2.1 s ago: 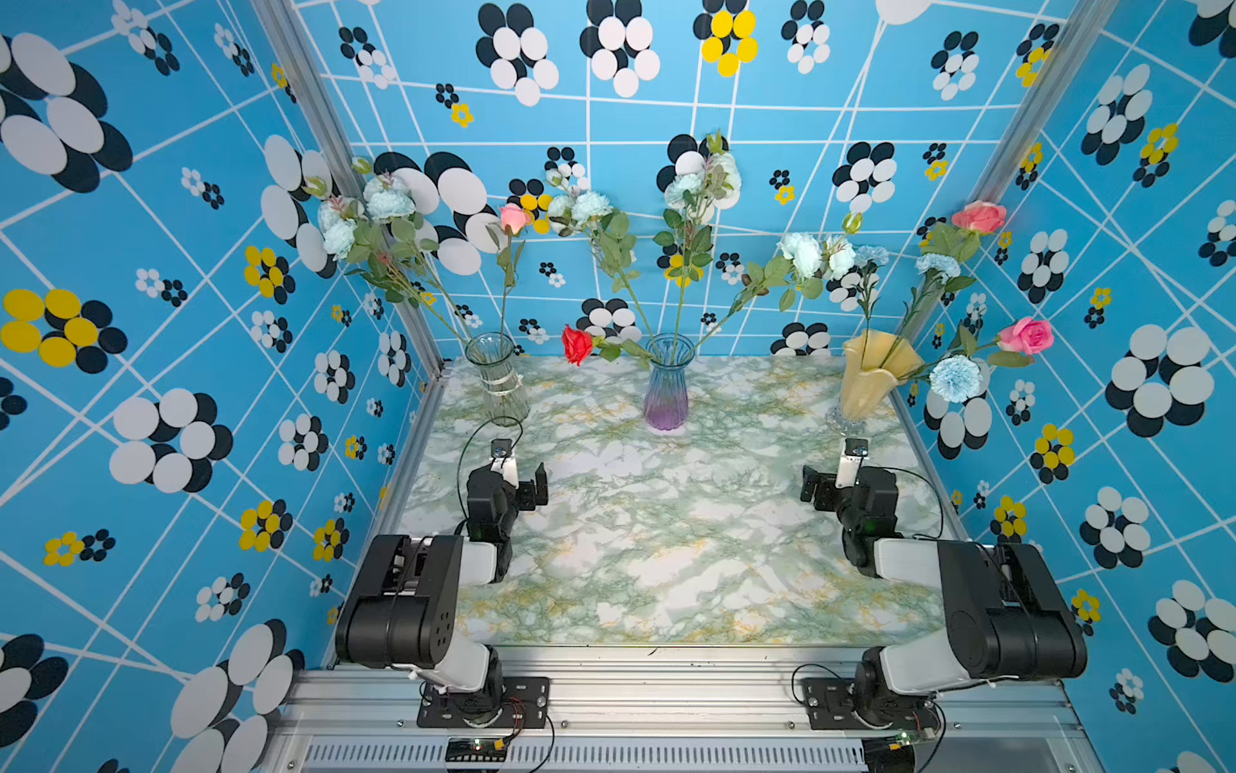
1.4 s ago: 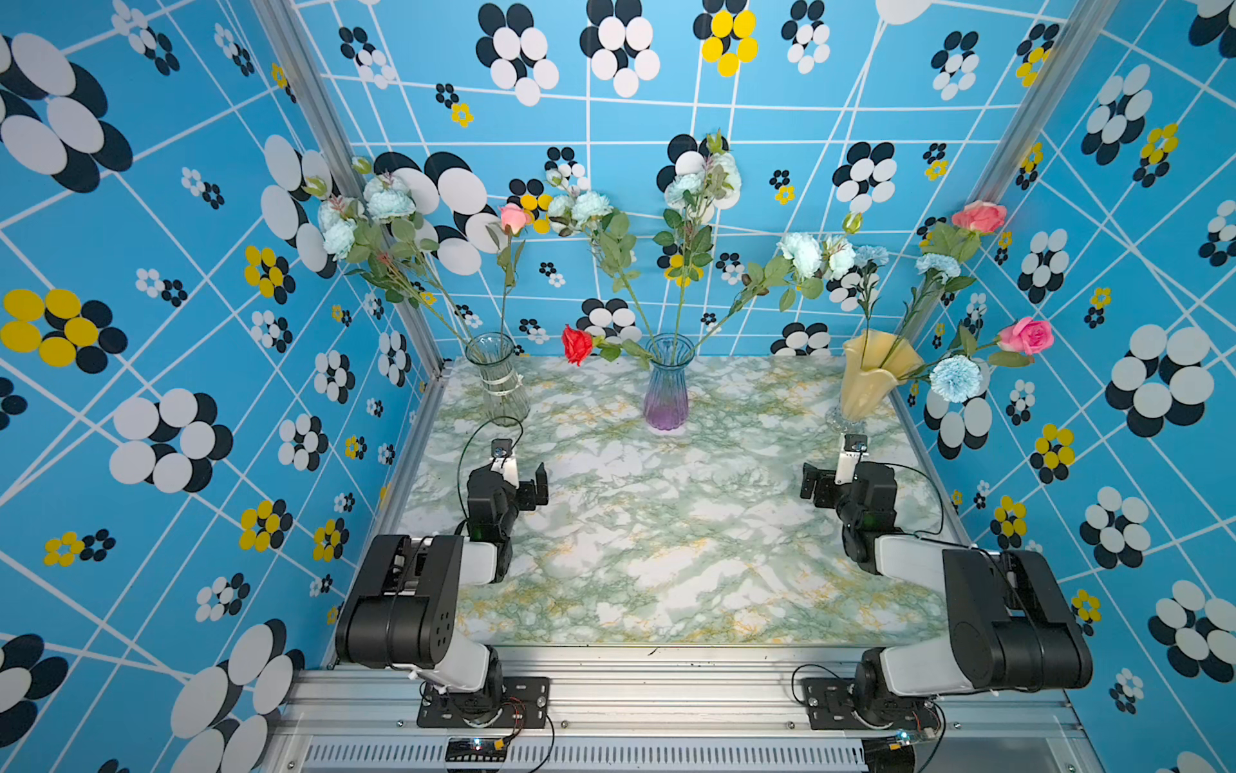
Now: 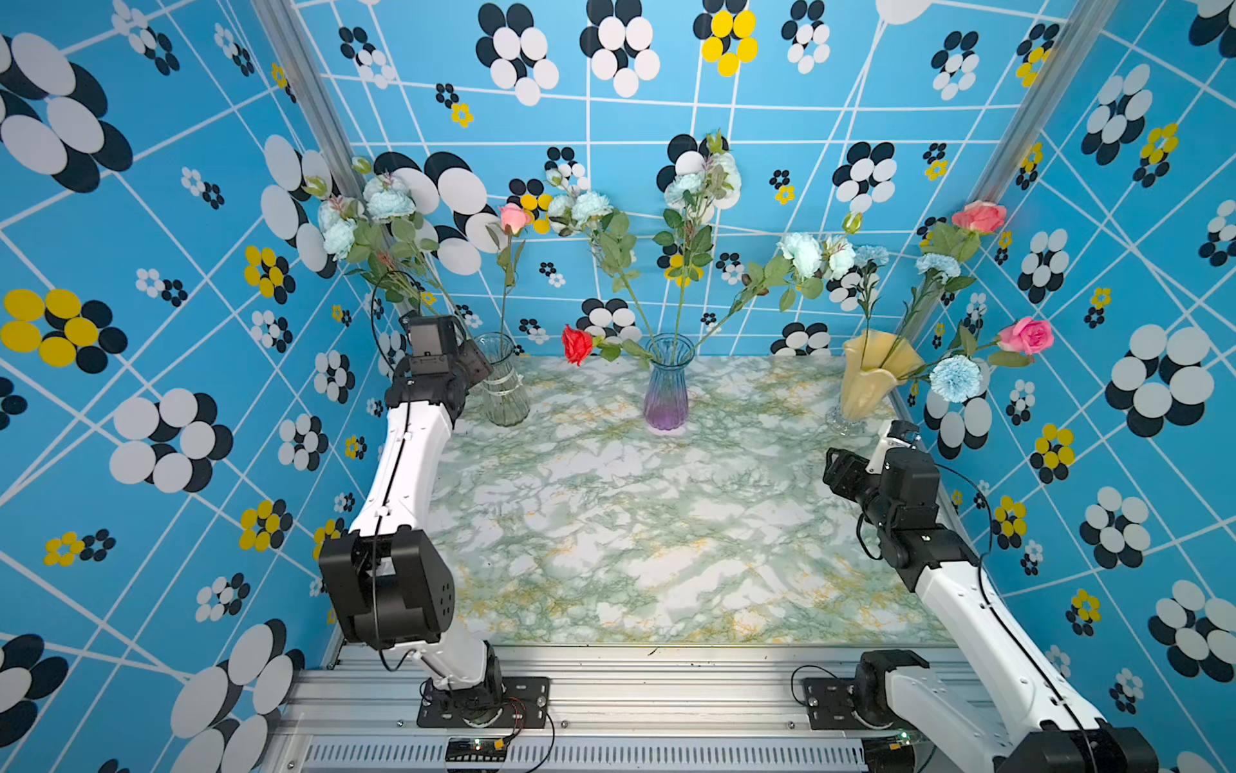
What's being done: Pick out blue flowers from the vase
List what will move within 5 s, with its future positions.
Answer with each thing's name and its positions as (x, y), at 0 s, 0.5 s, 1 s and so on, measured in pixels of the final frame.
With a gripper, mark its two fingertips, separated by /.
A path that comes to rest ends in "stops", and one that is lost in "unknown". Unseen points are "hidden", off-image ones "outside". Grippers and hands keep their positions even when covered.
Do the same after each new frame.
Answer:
clear glass vase: (498, 381) (499, 381) (501, 381) (503, 381) (507, 381) (509, 383) (506, 388) (501, 416) (507, 437) (519, 457) (584, 476)
light blue flower stem: (382, 271) (383, 271) (384, 271) (387, 270) (404, 263) (417, 260) (423, 264) (407, 290) (391, 316) (403, 331) (521, 324)
light blue flower stem: (417, 253) (418, 253) (420, 253) (423, 253) (439, 250) (455, 248) (468, 251) (509, 275) (545, 304) (574, 327) (679, 362)
pale pink rose: (508, 280) (509, 281) (510, 281) (513, 282) (523, 285) (533, 289) (544, 299) (561, 355) (558, 370) (568, 397) (651, 442)
robot's left gripper: (446, 376)/(477, 357) (462, 367)/(484, 351) (467, 372)/(485, 359) (473, 365)/(483, 359) (479, 367)/(492, 359) (491, 362)/(496, 359) (487, 376)/(491, 373) (481, 407)/(485, 404) (479, 429)/(482, 425) (487, 445)/(490, 441) (564, 461)/(568, 459)

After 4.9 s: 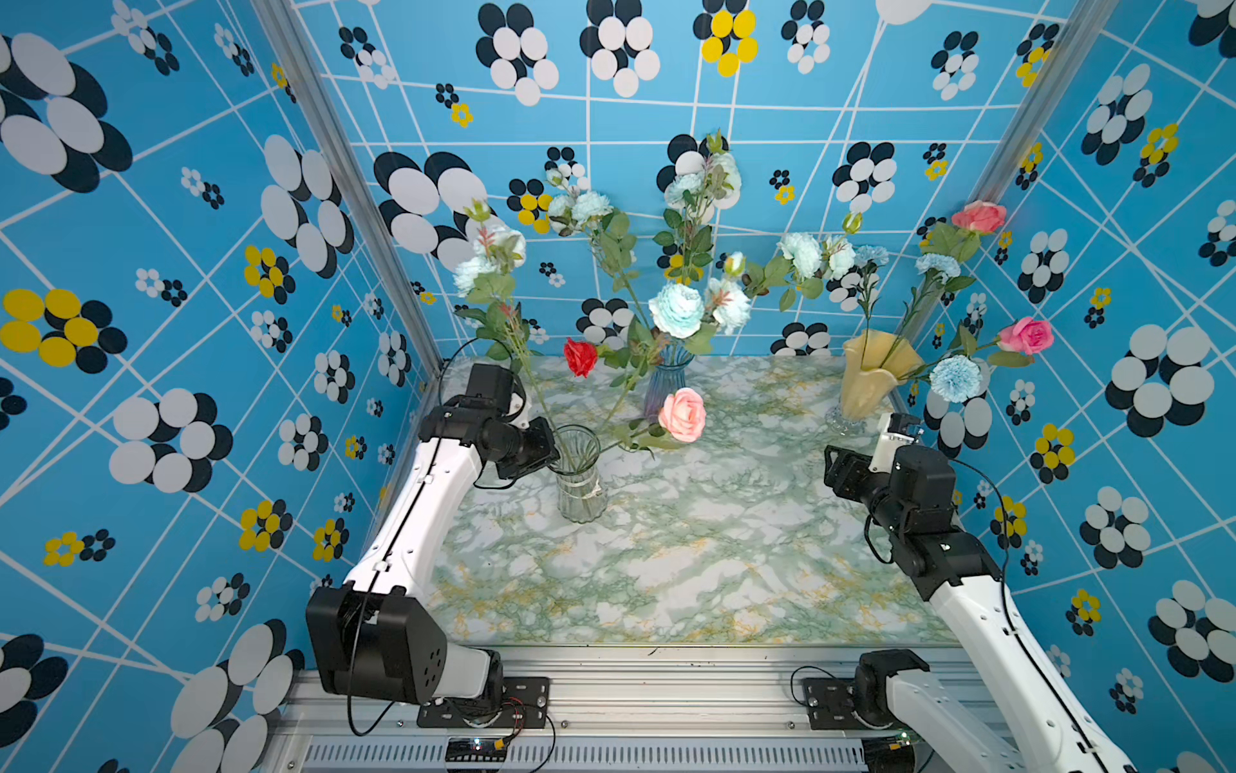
clear glass vase: (577, 473) (630, 495) (666, 487) stops
light blue flower stem: (508, 323) (605, 332) (649, 325) (624, 325) (650, 319) stops
light blue flower stem: (666, 354) (759, 415) (803, 412) (803, 406) (810, 413) stops
pale pink rose: (641, 437) (711, 479) (749, 477) (745, 460) (752, 457) (755, 456) (755, 456) (730, 458) (728, 448) (726, 437) (725, 427)
robot's left gripper: (555, 457)/(559, 455) (611, 477)/(616, 476) (648, 470)/(652, 469) (644, 462)/(660, 459) (624, 446)/(664, 444) (600, 448)/(646, 454) (582, 476)/(626, 485) (553, 495)/(599, 503) (543, 509)/(590, 518) (547, 512)/(592, 521) (562, 482)/(608, 496)
robot's right gripper: (827, 449)/(861, 458) (826, 450)/(863, 460) (824, 451)/(862, 461) (824, 451)/(862, 462) (820, 456)/(856, 464) (817, 489)/(842, 493) (753, 529)/(774, 520) (687, 531)/(707, 510) (686, 486)/(714, 468) (705, 507)/(732, 489) (639, 457)/(677, 434)

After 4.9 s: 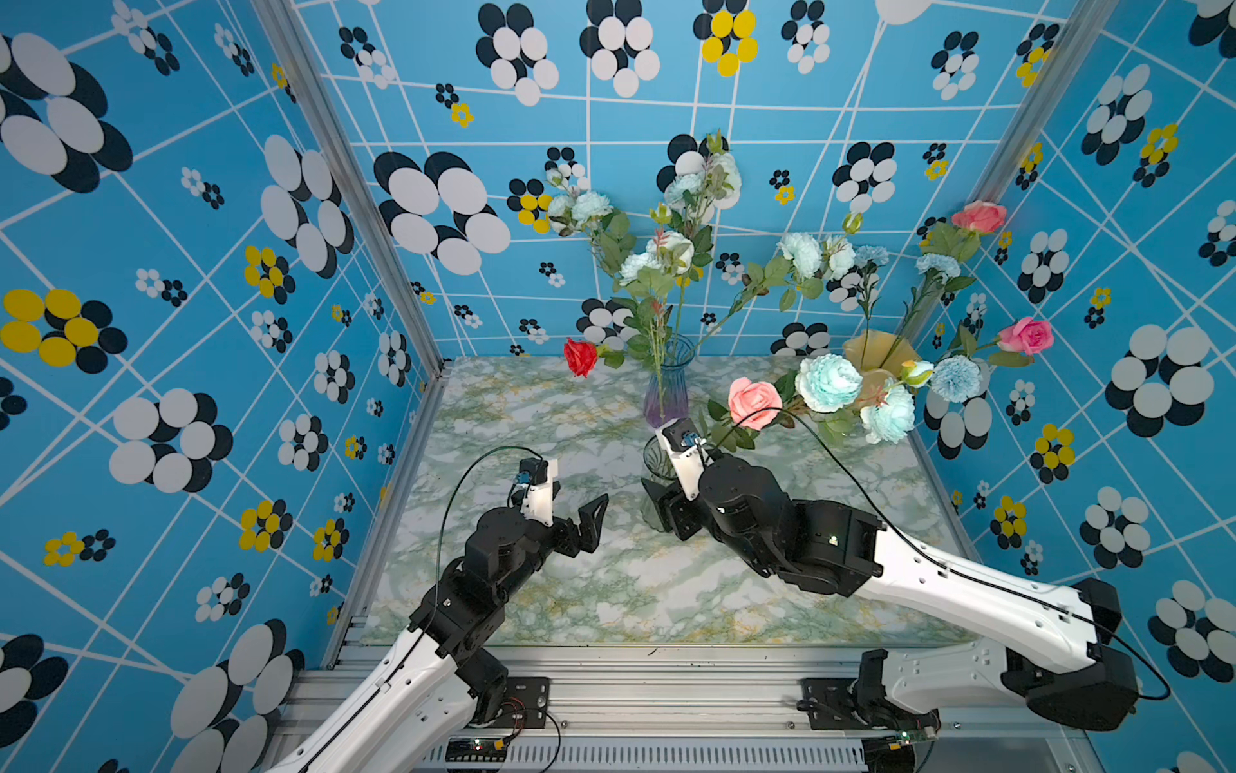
light blue flower stem: (657, 313) (657, 313) (658, 313) (654, 314) (639, 319) (646, 299) (659, 259) (683, 200) (631, 250) (601, 307) (591, 309)
pale pink rose: (724, 429) (728, 417) (733, 411) (730, 415) (730, 415) (741, 426) (747, 443) (746, 459) (751, 464) stops
robot's left gripper: (561, 484)/(607, 497) (555, 496)/(601, 512) (554, 492)/(599, 507) (555, 493)/(599, 507) (557, 493)/(599, 508) (555, 494)/(597, 509) (555, 480)/(601, 495) (554, 480)/(601, 494) (550, 461)/(589, 468) (582, 440)/(597, 451) (596, 446)/(606, 457)
robot's right gripper: (644, 479)/(680, 455) (652, 408)/(690, 394) (643, 399)/(670, 390) (647, 401)/(668, 394) (656, 401)/(659, 400) (664, 393)/(666, 392) (664, 366)/(667, 365) (677, 308)/(680, 307) (651, 326)/(653, 325) (609, 405)/(610, 404) (598, 406)/(599, 405)

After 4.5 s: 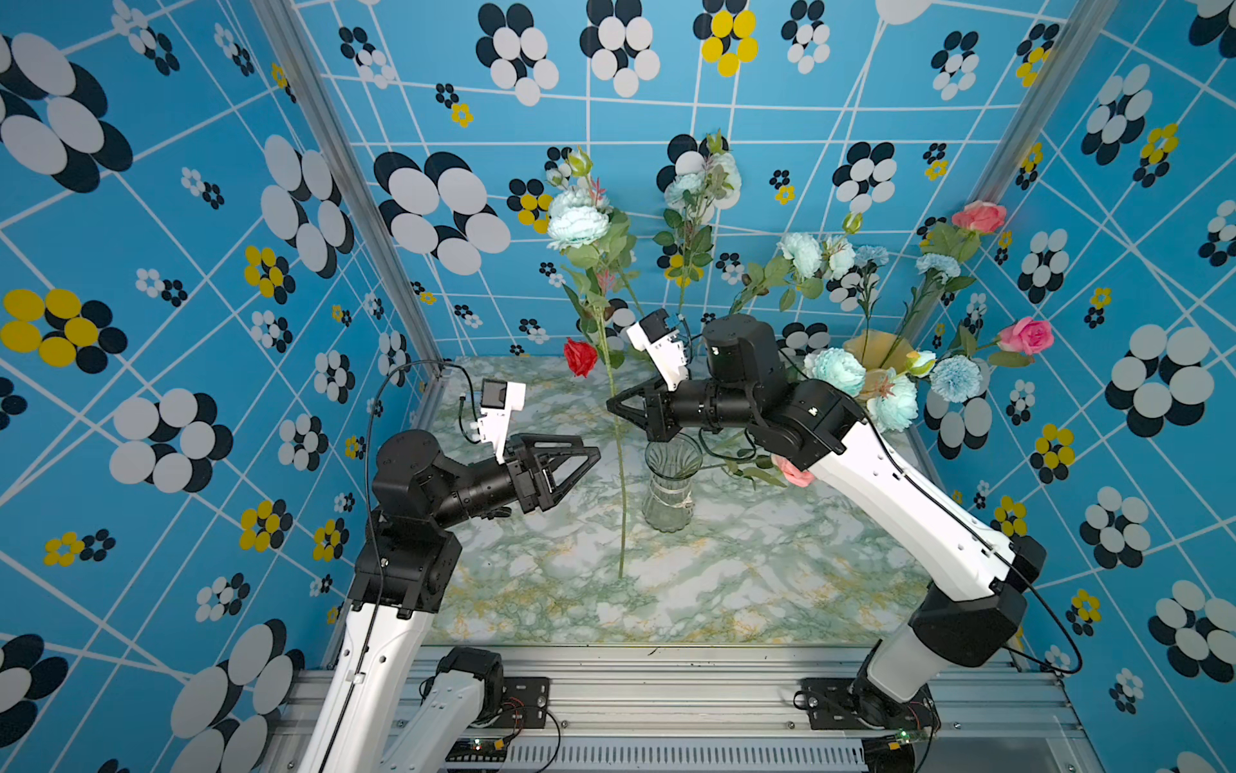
light blue flower stem: (601, 307) (591, 309) (581, 312) (575, 315) (549, 348) (513, 380) (492, 402) (472, 422) (466, 436) (466, 444) (467, 452)
pale pink rose: (753, 466) (753, 466) (753, 466) (753, 466) (754, 463) (756, 456) (762, 442) stops
robot's left gripper: (582, 440)/(597, 451) (596, 446)/(606, 457) (603, 449)/(609, 457) (604, 453)/(605, 454) (563, 461)/(565, 461) (516, 475)/(519, 476) (493, 478)/(496, 479) (459, 480)/(462, 480) (454, 484)/(457, 485) (457, 495)/(460, 496) (448, 494)/(468, 501)
robot's right gripper: (609, 405)/(610, 404) (598, 406)/(599, 405) (591, 416)/(592, 415) (587, 422)/(590, 418) (596, 437)/(615, 414) (659, 465)/(683, 429) (716, 496)/(750, 447) (724, 495)/(763, 448) stops

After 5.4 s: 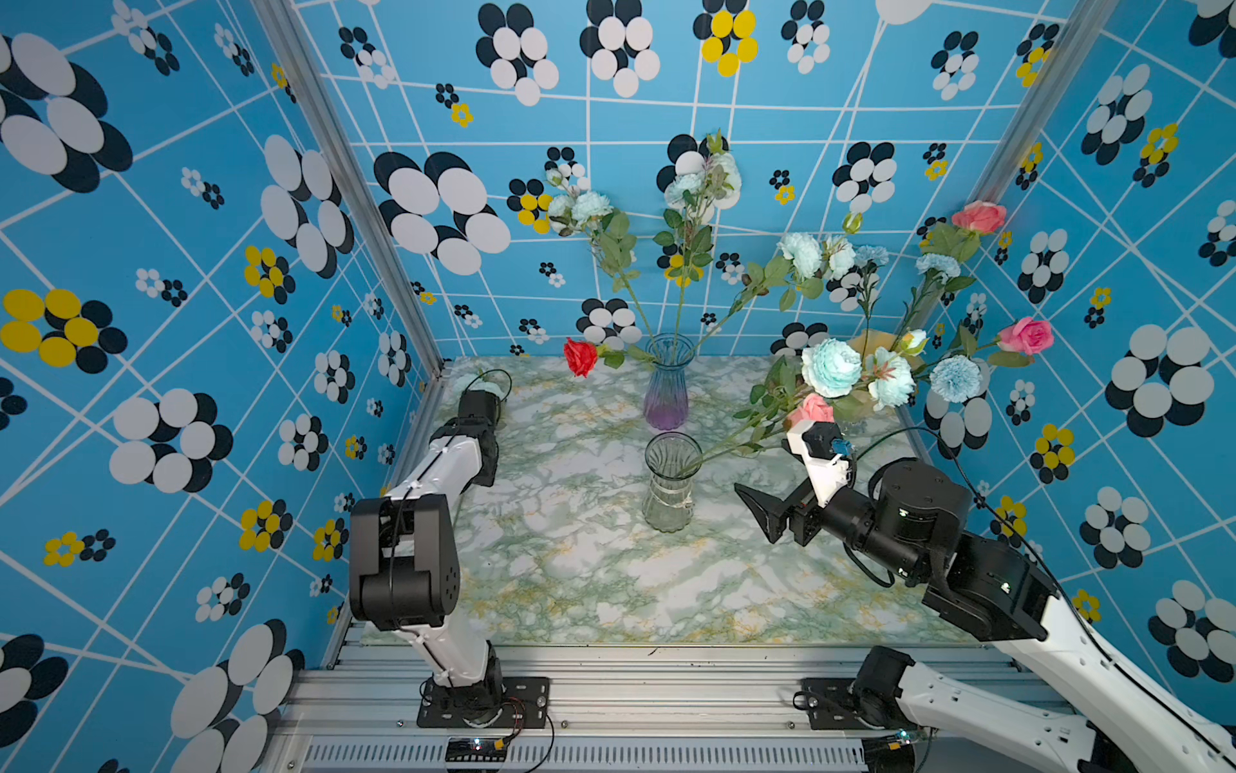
pale pink rose: (765, 435) (761, 435) (757, 454) (747, 446) (738, 438) (707, 410) (651, 393) (618, 402) (605, 418) (596, 429) (598, 435)
robot's left gripper: (440, 463)/(476, 473) (511, 383)/(561, 393) (623, 451)/(667, 481) (670, 457)/(709, 490) (675, 432)/(715, 462) (638, 405)/(681, 428) (620, 398)/(662, 418) (620, 407)/(671, 434) (611, 441)/(662, 471) (617, 454)/(667, 487) (628, 474)/(676, 511)
robot's right gripper: (737, 485)/(782, 444) (737, 478)/(777, 441) (767, 451)/(798, 411) (804, 489)/(833, 459) (800, 511)/(831, 489) (762, 513)/(796, 494) (730, 487)/(762, 474) (725, 454)/(753, 448) (727, 439)/(751, 437) (720, 433)/(738, 433) (717, 421)/(730, 420)

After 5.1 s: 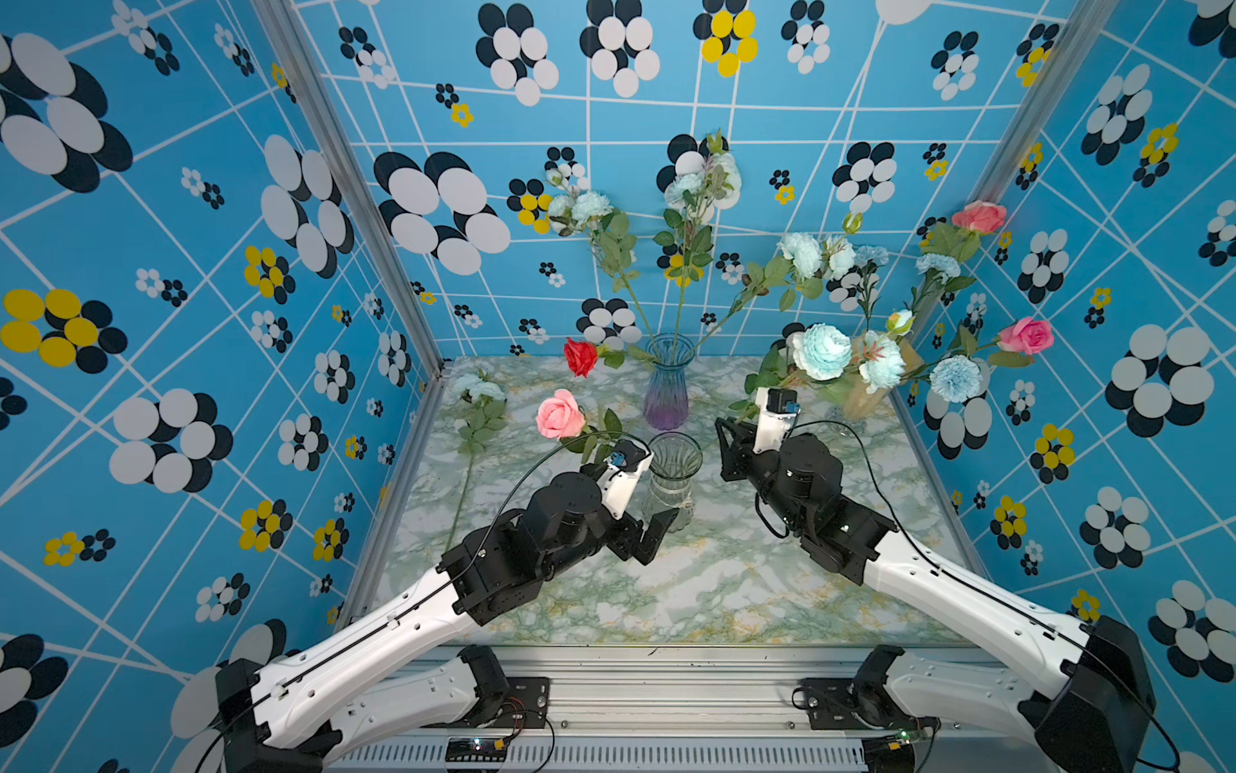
light blue flower stem: (805, 383) (792, 351) (781, 299) (783, 231) (771, 201) (733, 249) (692, 286) (672, 294) (663, 290) (616, 273) (569, 256)
robot's left gripper: (629, 474)/(676, 512) (621, 473)/(669, 511) (600, 460)/(653, 493) (574, 439)/(626, 463) (589, 409)/(634, 428) (629, 401)/(650, 416) (643, 400)/(665, 420) (655, 398)/(666, 408) (660, 405)/(661, 406) (657, 393)/(659, 394) (601, 351)/(603, 352)
robot's right gripper: (717, 421)/(727, 420) (725, 394)/(727, 393) (712, 364)/(715, 364) (706, 323)/(709, 322) (689, 318)/(691, 317) (668, 387)/(670, 386) (654, 388)/(655, 387) (641, 385)/(642, 384) (643, 384)/(644, 383) (660, 394)/(672, 378) (687, 407)/(713, 379)

